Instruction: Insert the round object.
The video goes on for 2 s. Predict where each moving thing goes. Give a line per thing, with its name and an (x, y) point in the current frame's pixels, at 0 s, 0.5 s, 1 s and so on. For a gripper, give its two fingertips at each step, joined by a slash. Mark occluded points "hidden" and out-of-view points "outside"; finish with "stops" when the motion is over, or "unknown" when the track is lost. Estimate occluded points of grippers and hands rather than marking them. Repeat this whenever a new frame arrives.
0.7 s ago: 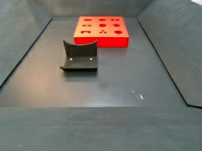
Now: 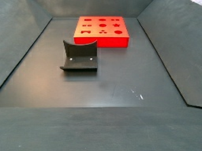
green cylindrical peg: hidden (103, 3) (103, 7) (104, 10) (103, 13)
robot gripper: outside outside outside (100, 6)/(109, 6) (99, 10)/(108, 10)

